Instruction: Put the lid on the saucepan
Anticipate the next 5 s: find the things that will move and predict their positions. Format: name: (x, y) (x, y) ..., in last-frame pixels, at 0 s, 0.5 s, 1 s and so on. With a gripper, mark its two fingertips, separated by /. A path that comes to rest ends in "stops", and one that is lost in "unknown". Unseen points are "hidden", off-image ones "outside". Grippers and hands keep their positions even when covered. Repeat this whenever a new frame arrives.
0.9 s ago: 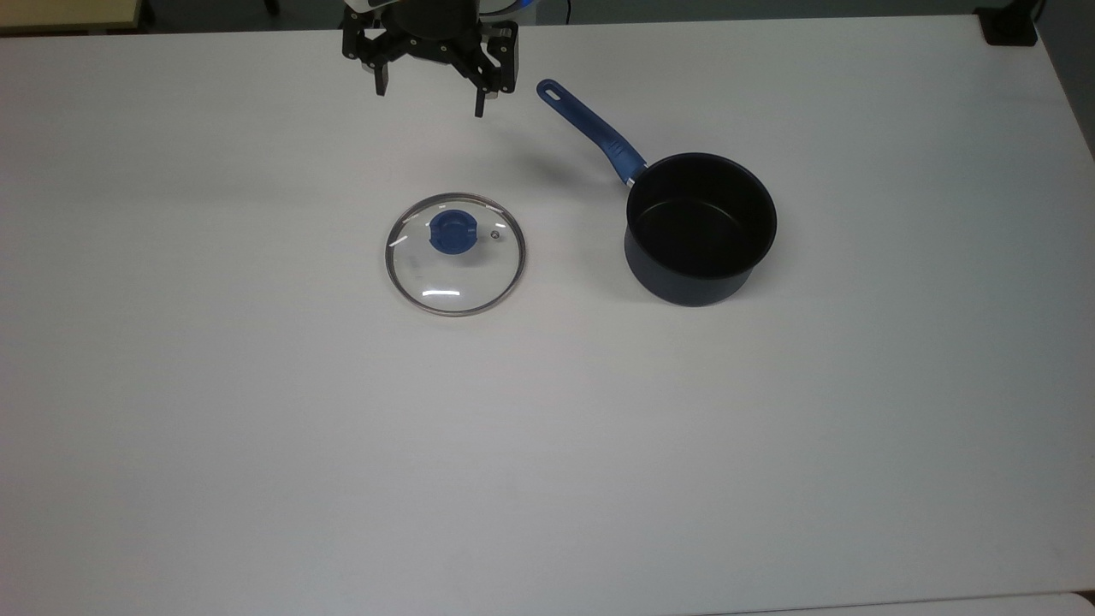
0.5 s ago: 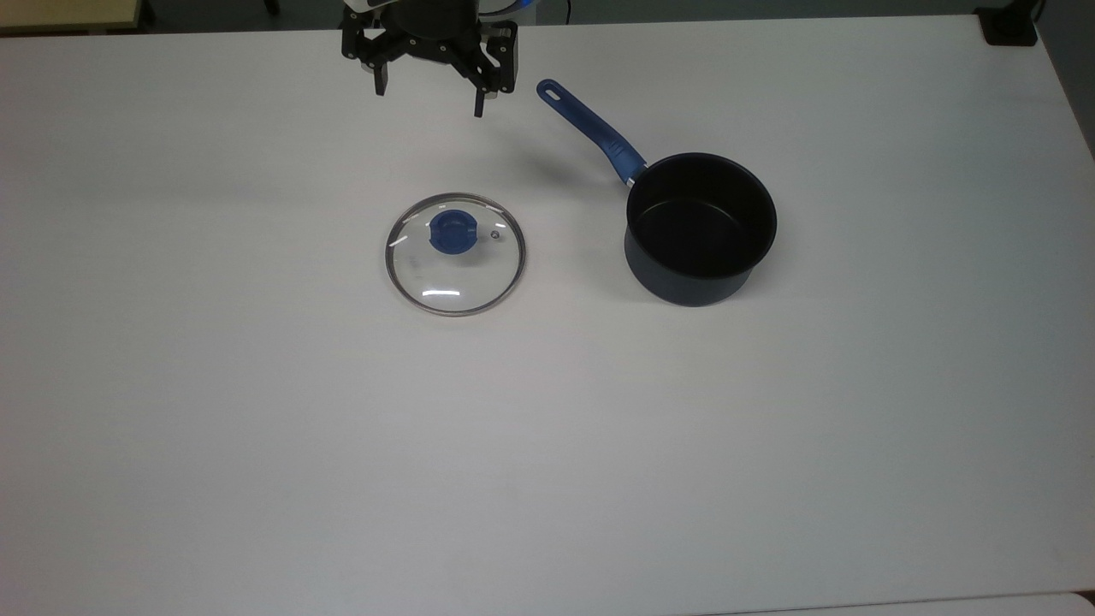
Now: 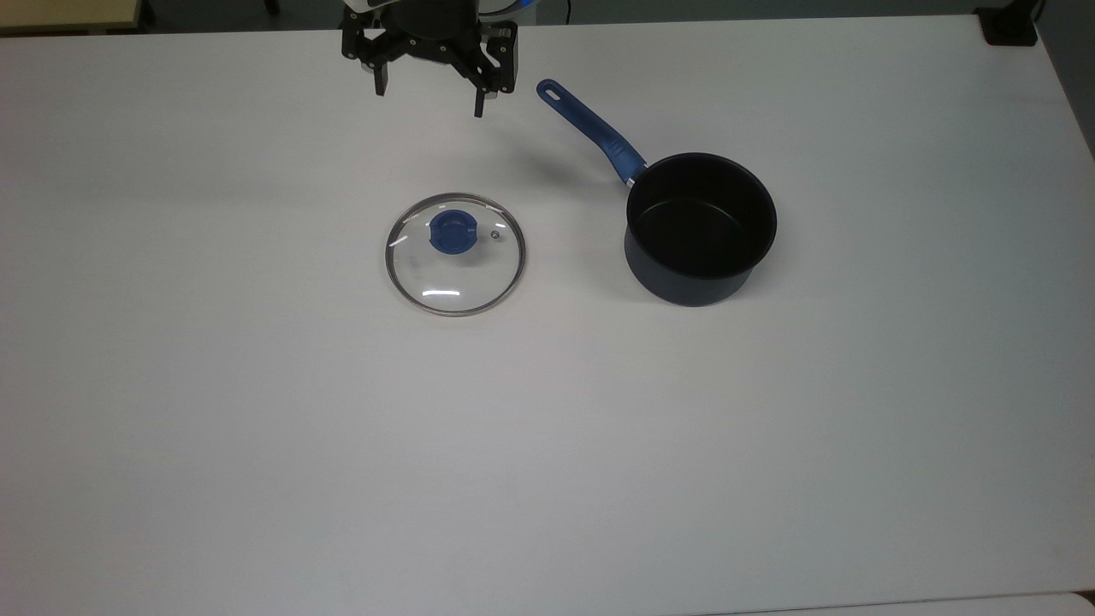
glass lid with blue knob: (455, 253) (455, 253) (455, 253) (455, 253) (452, 253) (473, 245) (558, 216) (667, 198) (698, 209) (714, 214) (708, 217)
black two-finger gripper: (380, 92)/(479, 115) (410, 156)/(503, 168) (432, 206)/(516, 208) (418, 235)/(493, 237) (424, 242)/(477, 242) (444, 234)/(500, 234) (527, 202)/(587, 203) (638, 181)/(698, 182) (673, 192)/(732, 193) (690, 197)/(748, 199) (686, 196)/(744, 199)

